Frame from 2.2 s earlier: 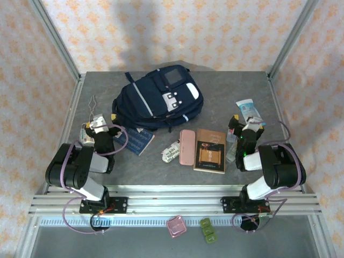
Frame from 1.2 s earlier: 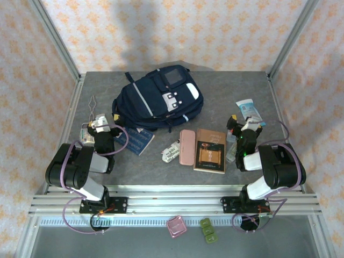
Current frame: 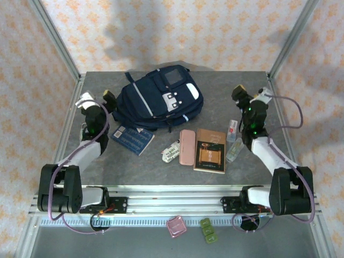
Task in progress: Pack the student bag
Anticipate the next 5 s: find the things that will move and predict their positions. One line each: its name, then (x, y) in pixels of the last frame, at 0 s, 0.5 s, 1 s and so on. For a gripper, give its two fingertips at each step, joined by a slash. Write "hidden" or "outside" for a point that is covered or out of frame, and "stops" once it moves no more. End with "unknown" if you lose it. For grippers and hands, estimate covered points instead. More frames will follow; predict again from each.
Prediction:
navy backpack: (159, 98) (159, 98) (158, 97) (164, 95) (172, 92) (180, 89) (181, 89) (180, 88) (179, 88) (178, 88) (180, 91)
left gripper: (85, 97)/(106, 92) (134, 109)/(142, 110) (140, 115)/(146, 117) (147, 114)/(152, 117) (155, 112)/(160, 114) (163, 110)/(167, 112) (167, 109)/(171, 111) (170, 108)/(174, 110) (173, 107)/(178, 109) (169, 107)/(173, 109) (163, 114)/(166, 115)
right gripper: (240, 85)/(263, 91) (202, 101)/(207, 97) (190, 105)/(194, 100) (193, 102)/(197, 98) (200, 98)/(203, 94) (206, 94)/(208, 91) (206, 92)/(208, 89) (204, 90)/(206, 88) (202, 89)/(205, 86) (202, 91)/(205, 88) (207, 98)/(210, 96)

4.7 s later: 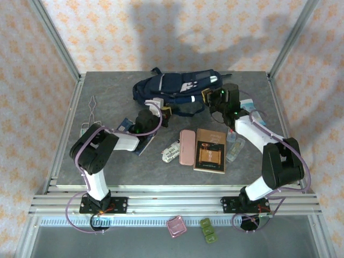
navy backpack: (177, 88) (181, 94) (177, 95) (181, 96) (183, 97) (183, 97) (184, 97) (175, 96) (171, 98) stops
left gripper: (166, 108)/(170, 109) (160, 118)/(163, 119) (165, 124)/(168, 125) (177, 121)/(180, 123) (180, 122)/(183, 123) (173, 128)/(176, 129) (152, 124)/(155, 124) (152, 126)/(155, 126) (164, 126)/(168, 127) (170, 123)/(174, 124) (174, 123)/(178, 124)
right gripper: (203, 92)/(205, 90) (211, 102)/(213, 100) (209, 96)/(211, 94) (213, 101)/(218, 113) (193, 113)/(199, 123) (193, 115)/(195, 117) (196, 112)/(198, 114) (192, 99)/(194, 102) (198, 87)/(203, 96) (192, 102)/(198, 111) (189, 113)/(195, 120)

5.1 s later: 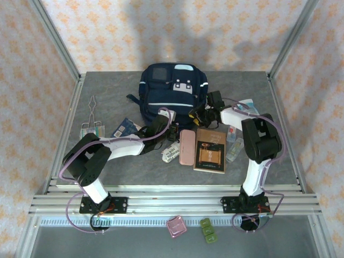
navy backpack: (173, 98) (173, 98) (168, 98) (170, 98) (170, 98) (171, 98) (175, 96) (177, 96) stops
left gripper: (175, 124)/(178, 124) (157, 126)/(160, 126) (155, 128)/(159, 128) (162, 127)/(166, 127) (162, 127)/(166, 127) (149, 125)/(153, 126) (167, 126)/(170, 127) (175, 125)/(179, 126) (184, 124)/(188, 125) stops
right gripper: (189, 115)/(194, 121) (193, 113)/(195, 115) (194, 102)/(196, 105) (197, 108)/(204, 117) (190, 117)/(192, 119) (196, 112)/(198, 114) (206, 101)/(207, 103) (205, 107)/(210, 113) (204, 113)/(212, 123) (202, 118)/(204, 117) (202, 118)/(204, 117)

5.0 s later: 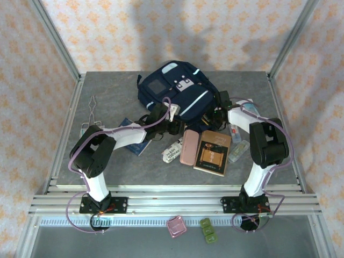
navy backpack: (178, 95) (176, 95) (175, 95) (175, 95) (175, 95) (175, 94) (175, 94) (172, 95) stops
left gripper: (183, 124)/(185, 127) (182, 126)/(184, 128) (183, 124)/(184, 126) (183, 123)/(184, 125) (182, 122)/(184, 124) (170, 120)/(173, 122) (161, 119)/(164, 120) (171, 108)/(174, 110) (168, 125)/(170, 130) (170, 123)/(171, 128) (170, 121)/(171, 125)
right gripper: (202, 118)/(204, 117) (199, 115)/(202, 114) (198, 114)/(200, 113) (198, 114)/(200, 113) (198, 113)/(200, 113) (199, 111)/(201, 111) (200, 111)/(202, 110) (194, 114)/(196, 112) stops

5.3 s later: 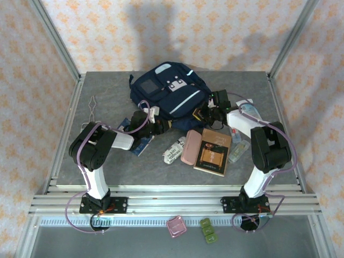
blue book: (133, 137) (133, 137) (133, 137) (133, 137) (133, 137) (133, 137) (134, 139) (136, 141) (139, 144) stops
left gripper: (170, 121)/(171, 123) (166, 120)/(167, 122) (152, 114)/(155, 116) (152, 108)/(158, 109) (140, 123)/(144, 130) (129, 135)/(132, 147) (125, 140)/(128, 150) (128, 139)/(129, 151) (131, 138)/(131, 151) (131, 137)/(130, 151) (141, 135)/(141, 141)
right gripper: (193, 114)/(195, 112) (193, 114)/(195, 112) (195, 112)/(197, 110) (192, 113)/(199, 117) (168, 117)/(173, 121) (147, 120)/(150, 126) (141, 123)/(144, 134) (143, 123)/(144, 136) (145, 124)/(145, 138) (146, 124)/(147, 138) (148, 126)/(149, 138)

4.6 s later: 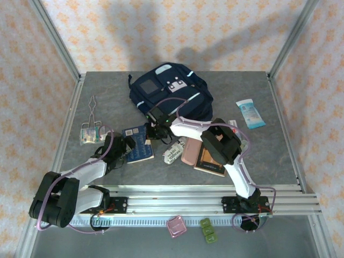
blue book: (138, 144) (140, 142) (144, 133) (148, 125) (152, 119) (160, 113) (168, 117) (175, 121) (173, 123) (169, 116) (164, 106)
left gripper: (131, 137)/(130, 150) (144, 134)/(144, 139) (144, 128)/(144, 132) (145, 122)/(144, 126) (147, 117)/(146, 121) (150, 111)/(149, 115) (139, 102)/(145, 109) (149, 104)/(148, 112) (161, 114)/(160, 117) (159, 110)/(158, 113) (154, 103)/(153, 106)
right gripper: (146, 125)/(148, 139) (148, 127)/(149, 138) (153, 122)/(154, 129) (158, 117)/(160, 121) (159, 116)/(162, 118) (166, 114)/(169, 117) (178, 121)/(181, 118) (182, 126)/(183, 121) (180, 132)/(179, 125) (182, 122)/(186, 117) (185, 107)/(195, 105)

